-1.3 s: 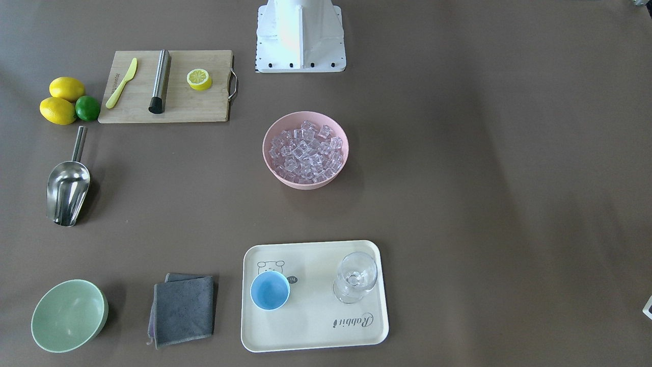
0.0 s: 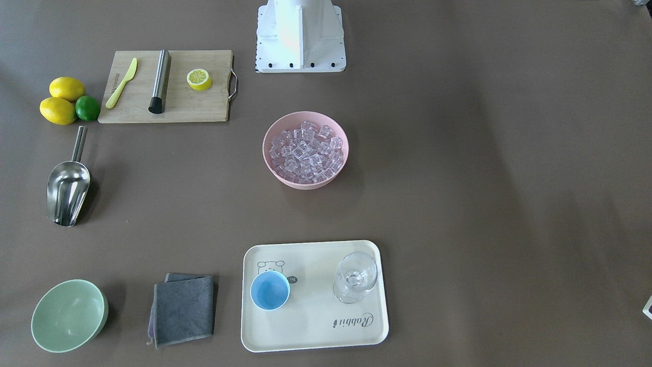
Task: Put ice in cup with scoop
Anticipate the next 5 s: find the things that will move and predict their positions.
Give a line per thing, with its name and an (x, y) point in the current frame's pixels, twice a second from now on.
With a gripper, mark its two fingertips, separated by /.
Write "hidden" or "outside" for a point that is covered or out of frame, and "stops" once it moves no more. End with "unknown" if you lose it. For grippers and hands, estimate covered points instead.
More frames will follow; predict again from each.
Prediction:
metal scoop: (69, 182) (69, 182) (69, 182) (69, 182) (69, 182) (69, 182) (69, 182) (69, 181) (70, 175) (71, 169) (82, 163)
robot's left gripper: outside outside/(631, 134) (625, 149)/(591, 136) (579, 161)/(546, 141) (542, 166)/(513, 143) (526, 171)/(498, 146) (491, 164)/(468, 135) (450, 149)/(434, 118) (413, 131)/(405, 99) (402, 136)/(397, 106) (395, 160)/(389, 131)
robot's right gripper: outside outside outside (35, 140)/outside (63, 143)/(27, 143) (79, 142)/(43, 143) (92, 146)/(57, 147) (102, 149)/(69, 149) (93, 145)/(81, 145) (90, 134)/(82, 134) (93, 125)/(84, 127)

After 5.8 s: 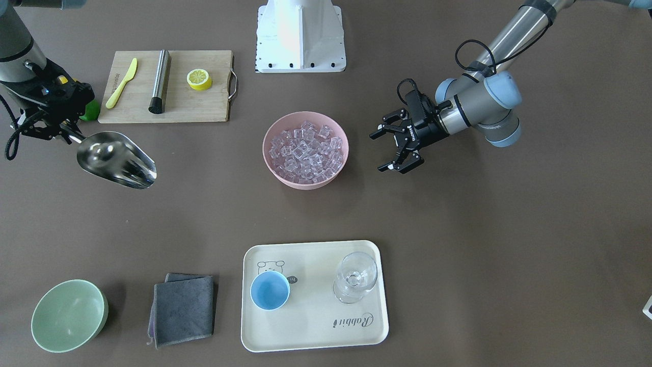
metal scoop: (110, 156) (145, 145) (180, 133) (211, 126) (236, 130) (255, 133) (267, 137) (275, 142) (283, 148) (291, 154) (293, 156)
pink bowl of ice: (306, 150) (306, 150) (306, 150) (306, 150) (306, 150) (306, 150) (306, 150) (306, 152) (306, 158) (306, 164) (306, 166)
small cluster of clear ice cubes: (304, 152) (304, 152) (304, 152) (304, 152) (304, 152) (304, 152) (304, 152) (307, 155) (313, 161) (319, 167) (320, 170)
robot's left gripper: (379, 171)/(371, 142) (372, 177)/(363, 147) (358, 176)/(350, 147) (350, 173)/(343, 144) (347, 171)/(340, 142) (343, 169)/(337, 140) (343, 169)/(337, 140) (343, 169)/(337, 140) (342, 169)/(337, 139) (343, 169)/(337, 140) (350, 177)/(343, 148)
robot's right gripper: (79, 135)/(71, 141) (104, 127)/(99, 135) (118, 118)/(115, 127) (163, 114)/(161, 123) (192, 111)/(190, 119) (205, 112)/(202, 120) (218, 114)/(216, 122) (227, 120)/(224, 128) (241, 134)/(239, 141) (250, 136)/(247, 143) (249, 136)/(245, 143)

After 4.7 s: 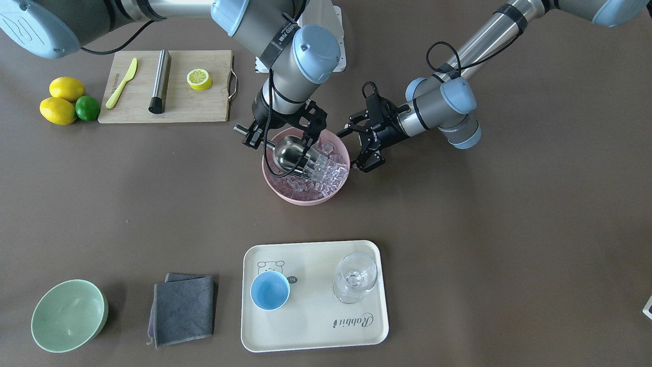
metal scoop: (294, 156) (292, 157) (292, 154) (293, 149) (292, 141) (288, 136) (266, 147) (247, 163) (240, 194) (232, 224) (235, 243)
small cluster of clear ice cubes: (321, 169) (320, 170) (320, 167) (321, 161) (317, 152) (308, 146) (272, 151) (245, 163) (238, 191) (231, 219) (233, 238)
robot's left gripper: (344, 170)/(338, 141) (355, 185)/(348, 155) (352, 201)/(346, 170) (348, 202)/(343, 171) (348, 201)/(343, 171) (347, 199)/(344, 169) (351, 199)/(347, 169) (361, 193)/(356, 162) (377, 182)/(369, 150) (391, 173)/(378, 141) (412, 165)/(392, 136)
robot's right gripper: (251, 136)/(247, 143) (248, 137)/(244, 144) (254, 136)/(250, 143) (255, 133)/(251, 139) (252, 127)/(248, 133) (255, 121)/(250, 127) (248, 127)/(242, 132) (218, 130)/(210, 135) (199, 140)/(191, 144) (204, 171)/(195, 176) (210, 188)/(200, 193)

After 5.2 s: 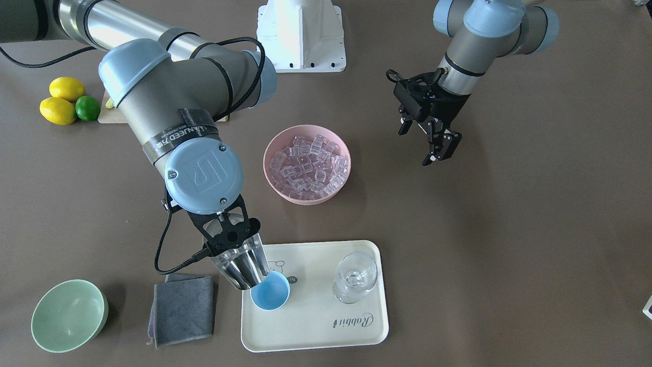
metal scoop: (236, 251) (242, 251) (247, 251) (250, 250) (211, 239) (172, 228) (118, 199) (57, 159) (43, 165) (51, 174) (61, 184)
small cluster of clear ice cubes: (234, 246) (247, 260) (260, 274) (272, 288) (272, 291) stops
robot's left gripper: (424, 166)/(402, 139) (444, 174)/(419, 148) (477, 179)/(448, 155) (569, 183)/(529, 164) outside/(630, 148) outside outside outside outside outside outside
robot's right gripper: (209, 188)/(200, 193) (208, 177)/(199, 182) (215, 177)/(205, 182) (217, 179)/(207, 185) (213, 181)/(203, 186) (172, 180)/(161, 185) (109, 139)/(97, 143) (65, 97)/(53, 98) (62, 115)/(52, 115) (73, 145)/(63, 145) (88, 153)/(79, 153)

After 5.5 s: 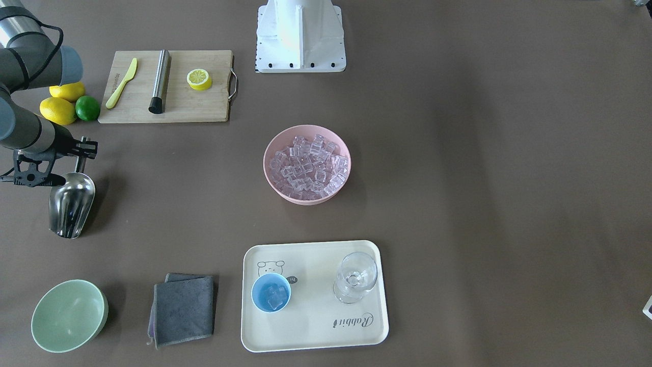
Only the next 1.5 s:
robot's right gripper: (95, 155)/(86, 154) (105, 154)/(75, 154) (82, 160)/(42, 159) outside

